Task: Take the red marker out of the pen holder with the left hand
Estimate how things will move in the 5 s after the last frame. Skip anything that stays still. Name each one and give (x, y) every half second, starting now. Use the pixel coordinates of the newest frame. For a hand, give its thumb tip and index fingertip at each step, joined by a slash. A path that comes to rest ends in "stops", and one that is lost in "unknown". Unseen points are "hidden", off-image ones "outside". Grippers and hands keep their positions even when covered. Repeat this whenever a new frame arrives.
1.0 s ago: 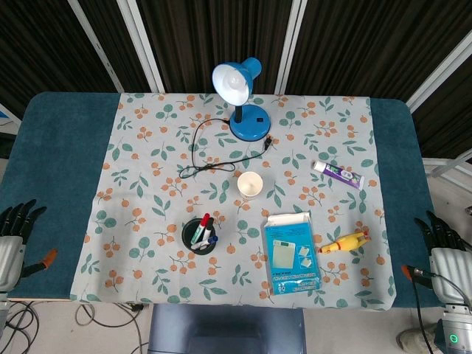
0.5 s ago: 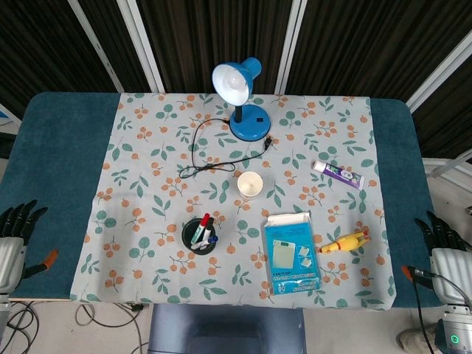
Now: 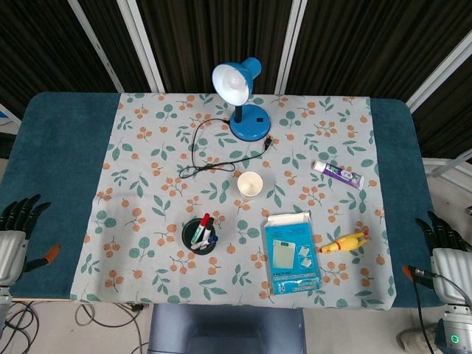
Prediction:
red-capped marker: (200, 229) (200, 229) (200, 229) (200, 229) (200, 229) (200, 229) (200, 229) (201, 229) (200, 227) (186, 213) (152, 197)
left robot hand: (58, 246)/(50, 203) (104, 213)/(110, 175) (159, 218)/(171, 195) (188, 225)/(198, 204) (196, 228)/(204, 211) (199, 228)/(205, 214) (200, 227)/(205, 215) (203, 227)/(208, 215) (203, 224)/(207, 217) (183, 214)/(188, 208) (147, 200)/(151, 192)

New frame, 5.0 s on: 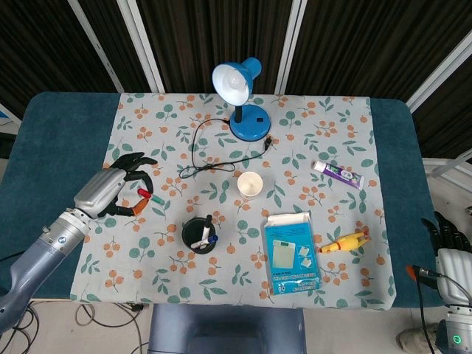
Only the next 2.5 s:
red-capped marker: (152, 197) (149, 204) (159, 206) (183, 210) (186, 213) (186, 213)
left robot hand: (147, 200)/(151, 192) (145, 204)/(149, 198) (156, 204)/(160, 198) (166, 206)/(175, 180) (145, 203)/(152, 158) (86, 225)/(85, 179)

